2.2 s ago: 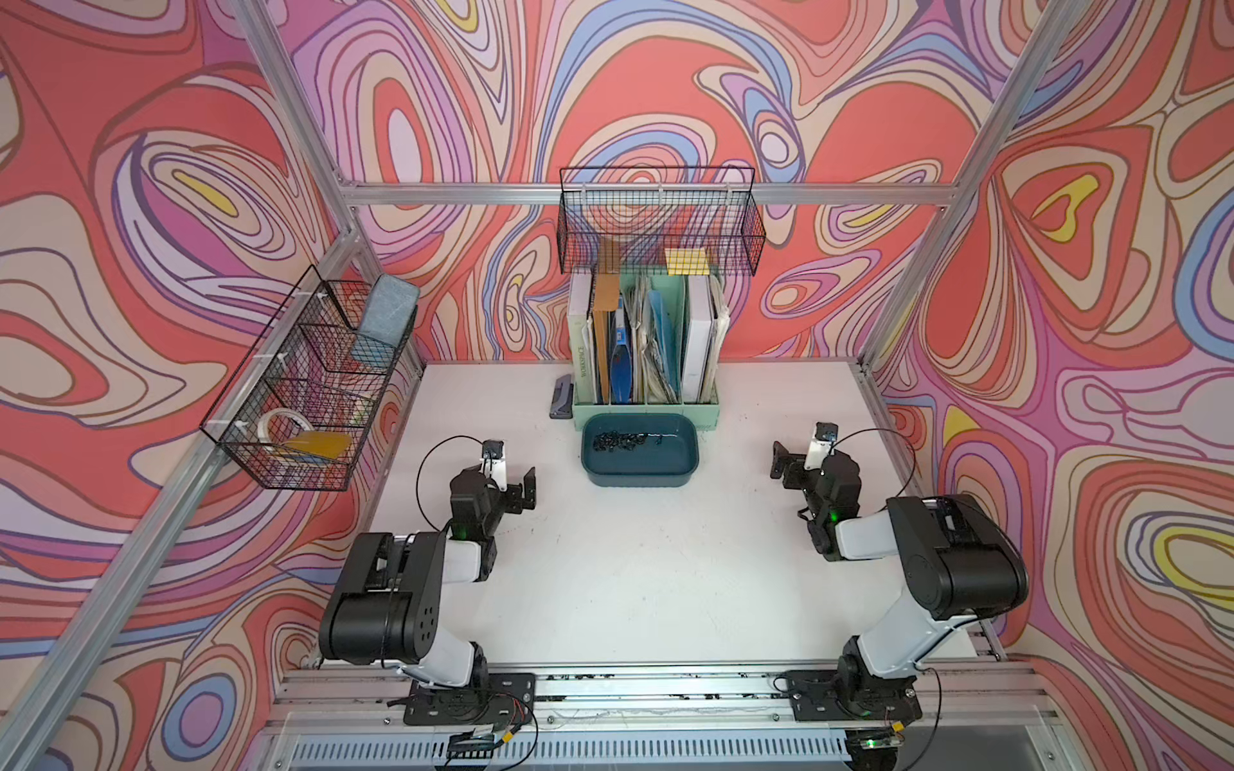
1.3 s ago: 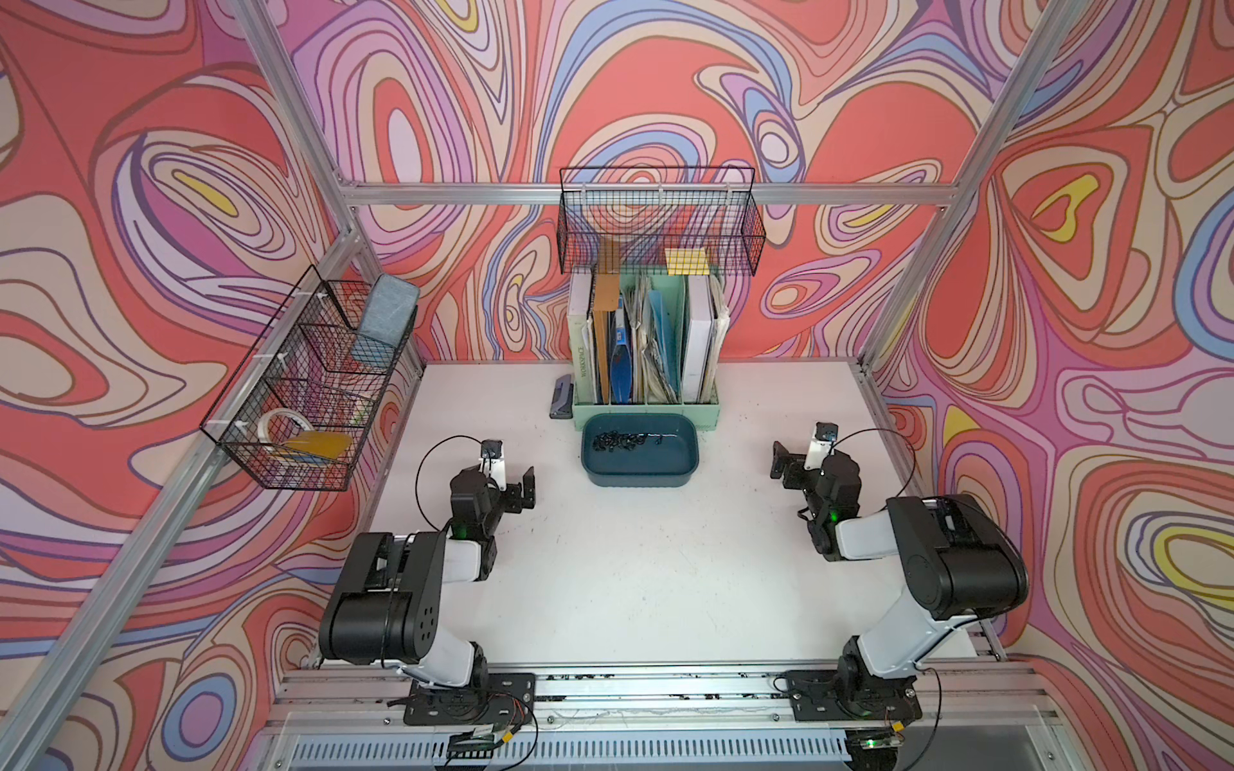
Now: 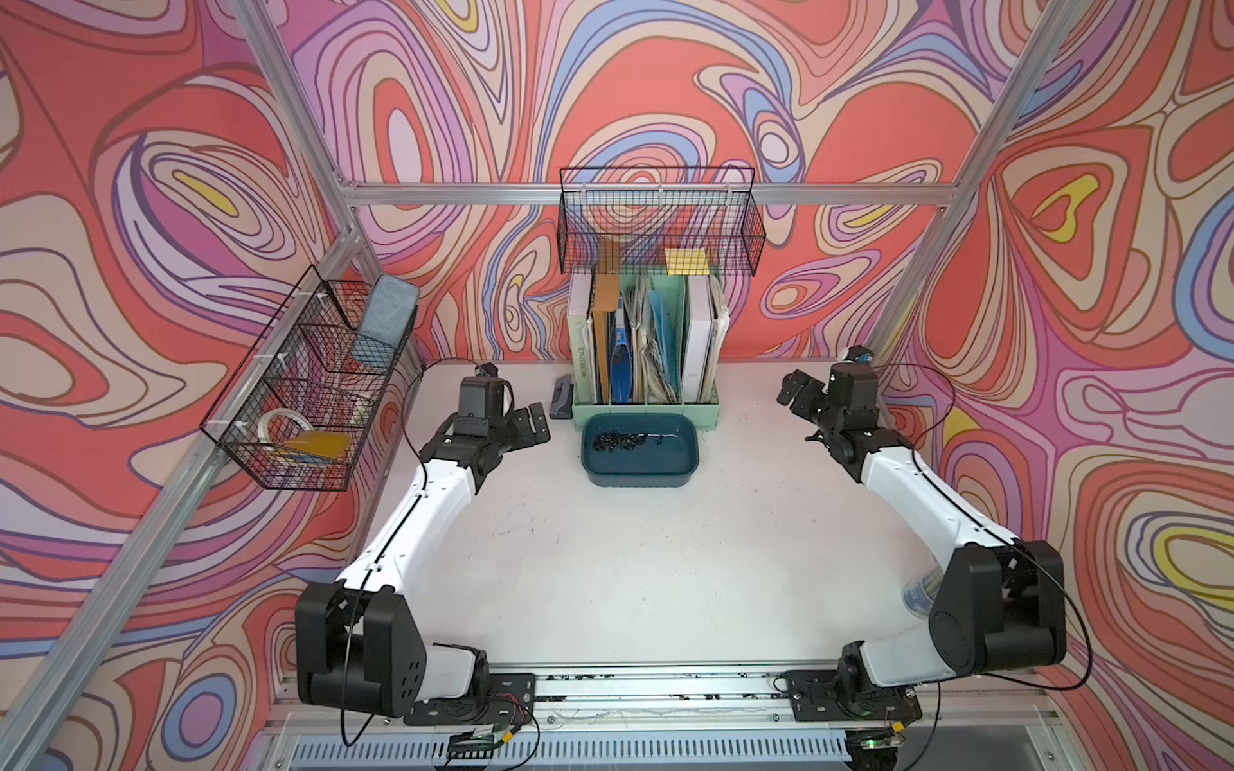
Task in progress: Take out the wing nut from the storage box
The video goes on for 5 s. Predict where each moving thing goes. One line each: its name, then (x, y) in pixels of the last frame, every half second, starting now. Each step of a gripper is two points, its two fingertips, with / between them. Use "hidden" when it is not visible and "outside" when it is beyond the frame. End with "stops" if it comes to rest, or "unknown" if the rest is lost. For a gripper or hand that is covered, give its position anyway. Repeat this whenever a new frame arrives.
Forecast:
dark teal storage box: (640, 449) (640, 449) (640, 449) (644, 451) (667, 466) stops
small black wing nut: (657, 438) (657, 438) (657, 438) (661, 439) (684, 453) hidden hidden hidden hidden hidden hidden
black wing nut: (640, 439) (640, 439) (640, 439) (646, 441) (667, 455) stops
black wing nut: (627, 443) (627, 443) (627, 443) (632, 445) (654, 459) stops
robot's left gripper: (500, 429)/(546, 418) (533, 449)/(578, 442) (541, 456)/(583, 449) (541, 457)/(584, 449) (541, 470)/(584, 461) (541, 464)/(584, 454) (545, 464)/(588, 454) (545, 464)/(588, 454) (545, 464)/(588, 454) (546, 461)/(589, 451) (561, 466)/(604, 459)
robot's right gripper: (784, 380)/(825, 400) (675, 414)/(702, 417) (668, 443)/(683, 444) (677, 458)/(692, 459) (697, 477)/(715, 478) (680, 453)/(694, 455) (689, 450)/(700, 454) (687, 451)/(693, 454) (690, 454)/(691, 454) (709, 452)/(709, 452) (729, 497)/(729, 497)

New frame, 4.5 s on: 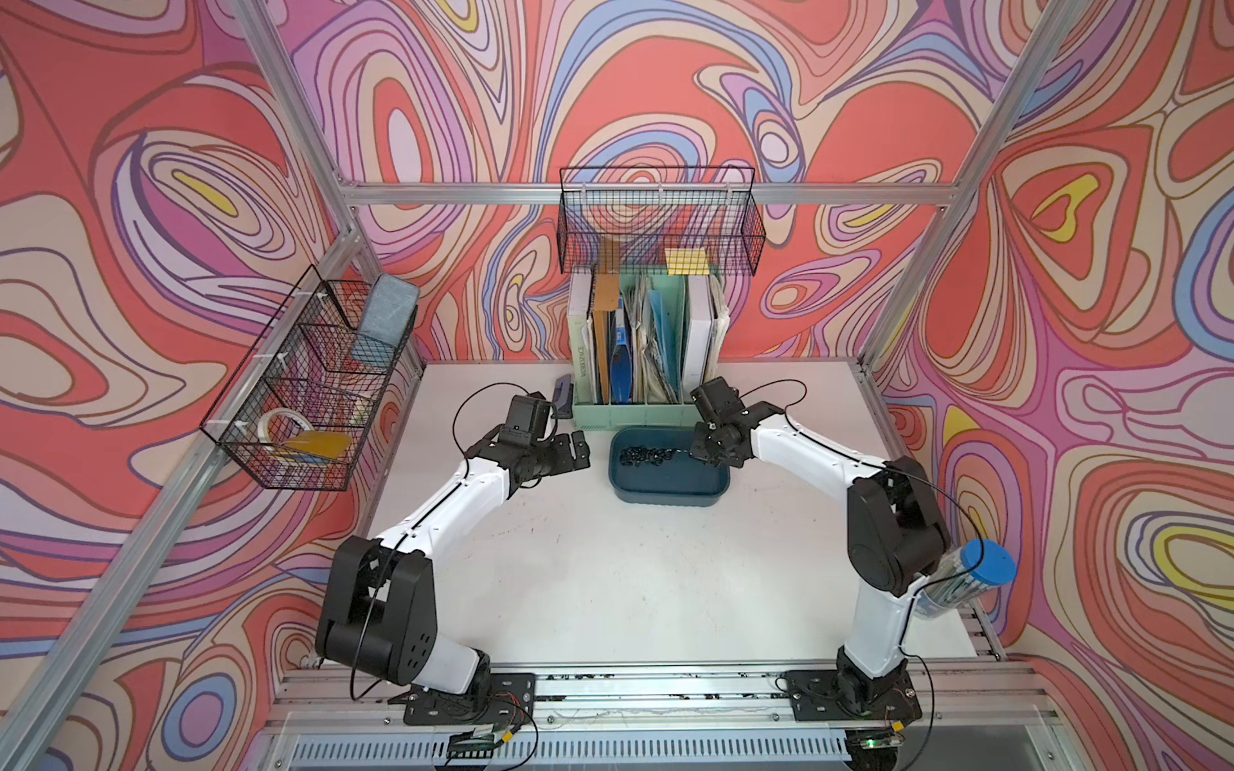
robot's left gripper: (546, 461)/(589, 451) (561, 466)/(604, 459) (561, 468)/(607, 462) (560, 471)/(606, 465) (557, 475)/(603, 468) (561, 481)/(605, 472) stops
robot's right gripper: (709, 452)/(709, 452) (729, 497)/(729, 497) (722, 526)/(722, 526) (720, 527)/(727, 528) (702, 478)/(724, 480) (663, 462)/(678, 465) (666, 455)/(678, 459) (668, 445)/(680, 451) (672, 447)/(678, 450) stops

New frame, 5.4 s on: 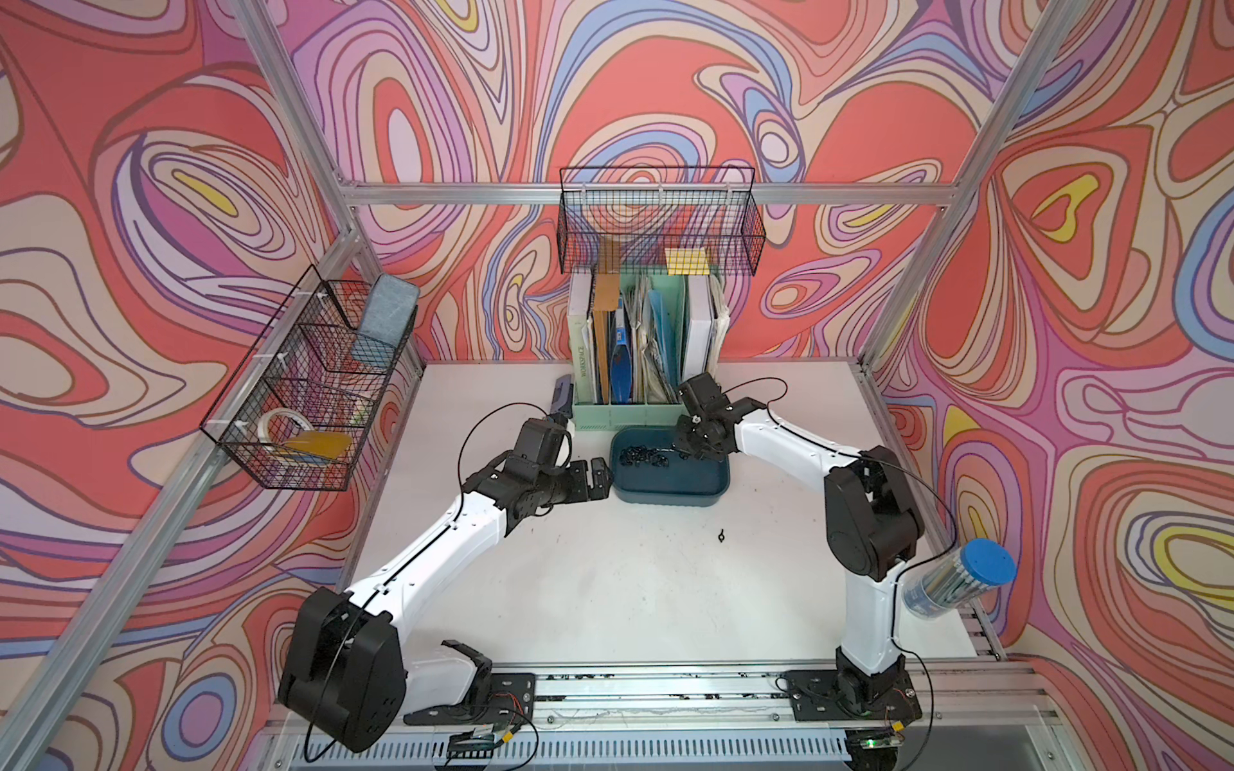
robot's right gripper: (686, 445)/(688, 446) (702, 477)/(704, 477) (711, 516)/(713, 516) (707, 525)/(709, 526) (708, 527)/(710, 527) (706, 524)/(716, 525) (690, 487)/(716, 488) (662, 464)/(689, 461) (666, 456)/(680, 455) (661, 454)/(673, 453) (658, 455)/(670, 453)

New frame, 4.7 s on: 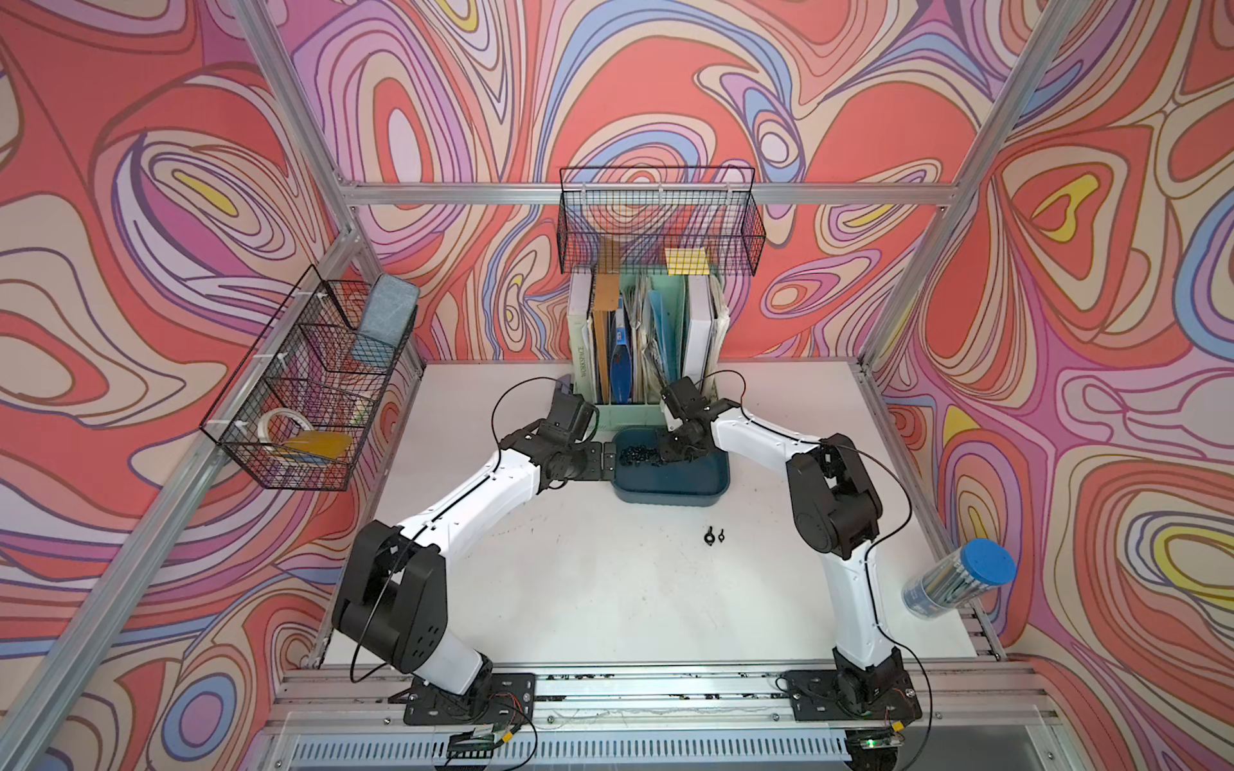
robot's left gripper: (566, 463)/(612, 463) (566, 462)/(613, 462) (567, 463)/(613, 462) (568, 463)/(614, 463) (568, 463)/(614, 463) (568, 462)/(614, 461) (568, 462)/(614, 461) (568, 462)/(614, 461) (582, 464)/(619, 460) (621, 453)/(641, 443) (642, 439)/(650, 431)

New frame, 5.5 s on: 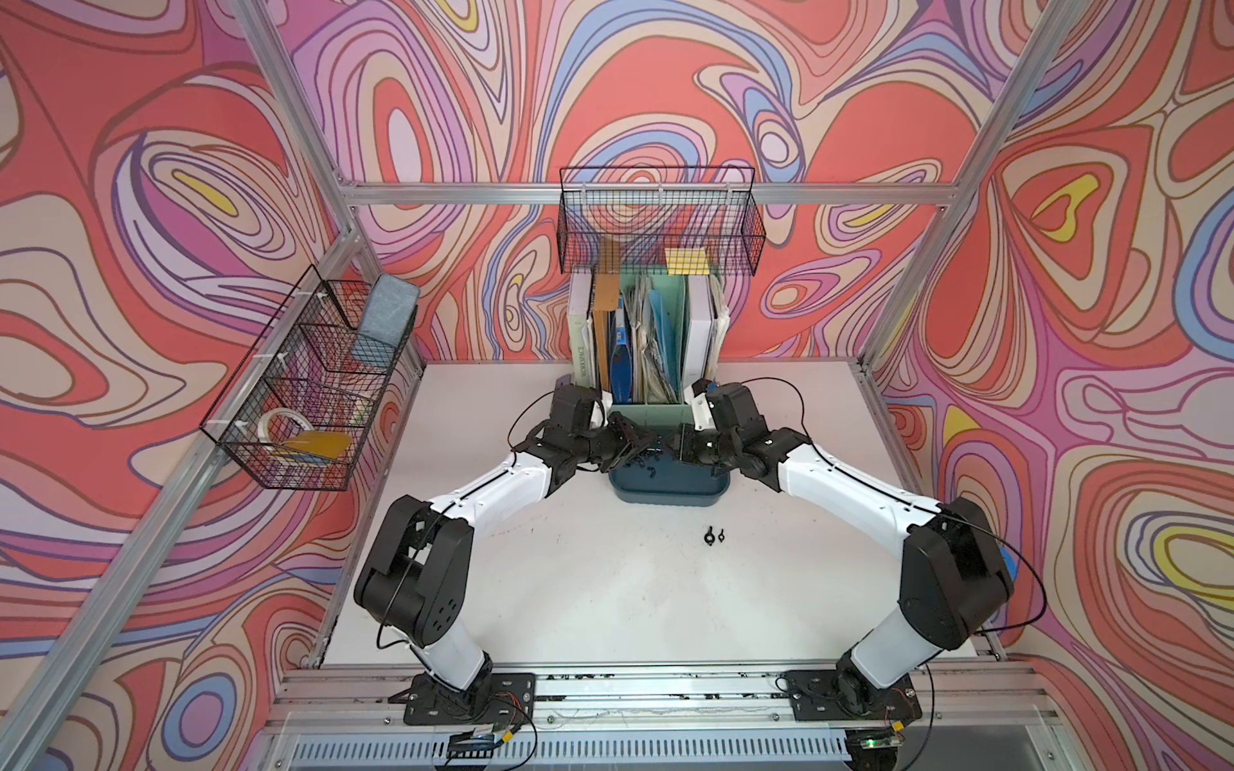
black wing nut: (654, 449) (654, 451) (648, 455) (657, 501) (672, 526) (684, 545) (692, 544) stops
robot's left gripper: (649, 443)/(656, 436) (654, 441)/(655, 440) (650, 452)/(652, 451) (652, 497)/(654, 496) (681, 532)/(684, 531) (685, 538)/(687, 538) (693, 535)/(695, 535) (694, 537)/(696, 537) (696, 536)/(699, 535) (689, 533)/(704, 533) (653, 481)/(701, 475)
robot's right gripper: (662, 445)/(666, 445) (660, 446)/(664, 447) (667, 451)/(691, 454) (697, 471)/(741, 475) (727, 492)/(775, 496) (734, 496)/(782, 501) (743, 500)/(793, 507) (759, 503)/(811, 515) (763, 506)/(816, 518) (763, 505)/(815, 517) (729, 480)/(779, 486)

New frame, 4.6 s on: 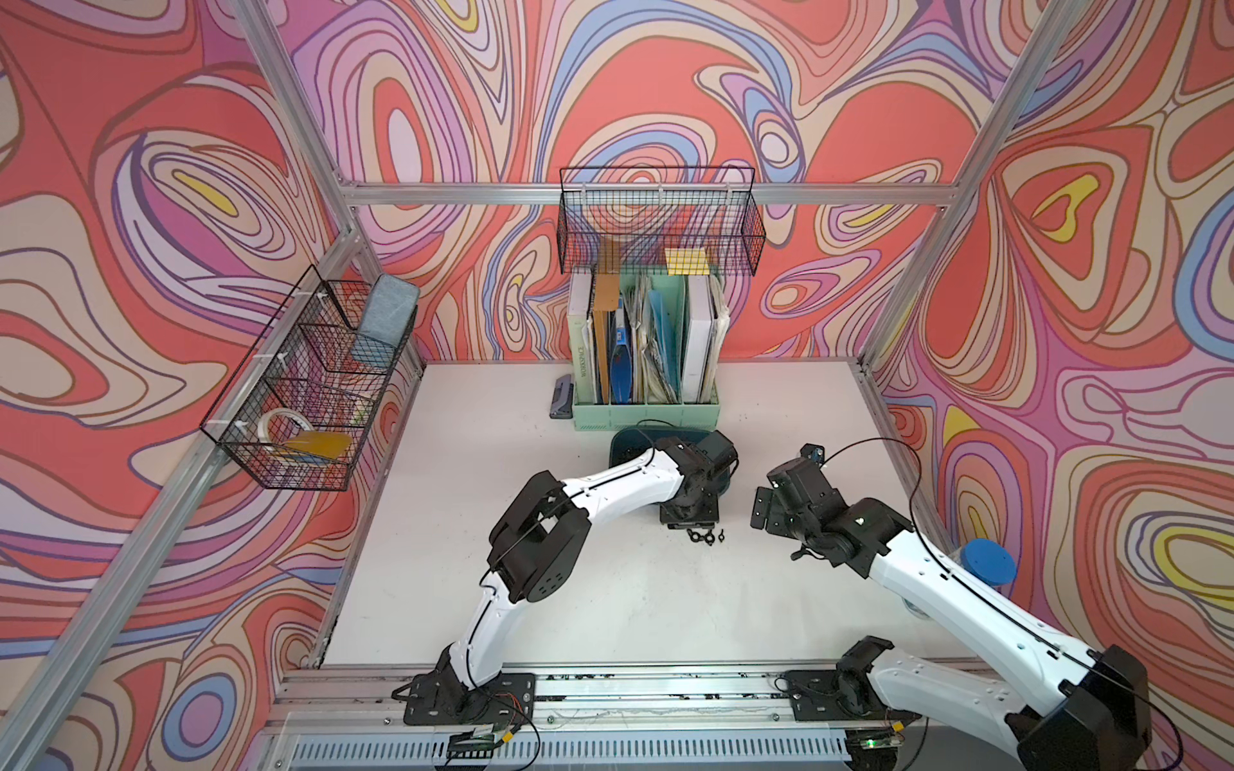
robot's left gripper: (686, 526)/(706, 525) (640, 471)/(688, 465) (589, 452)/(636, 446) (600, 450)/(641, 447) (587, 456)/(632, 451) (564, 461)/(612, 455) (562, 460)/(610, 454) (561, 461)/(609, 455) (564, 461)/(611, 455) (564, 463)/(611, 456) (576, 462)/(615, 454)
robot's right gripper: (760, 503)/(812, 514) (717, 472)/(763, 477) (684, 452)/(713, 455) (674, 454)/(709, 458) (653, 455)/(677, 455) (640, 463)/(654, 462) (634, 458)/(644, 456) (639, 459)/(642, 459) (639, 465)/(652, 464) (646, 467)/(648, 466) (646, 456)/(648, 456)

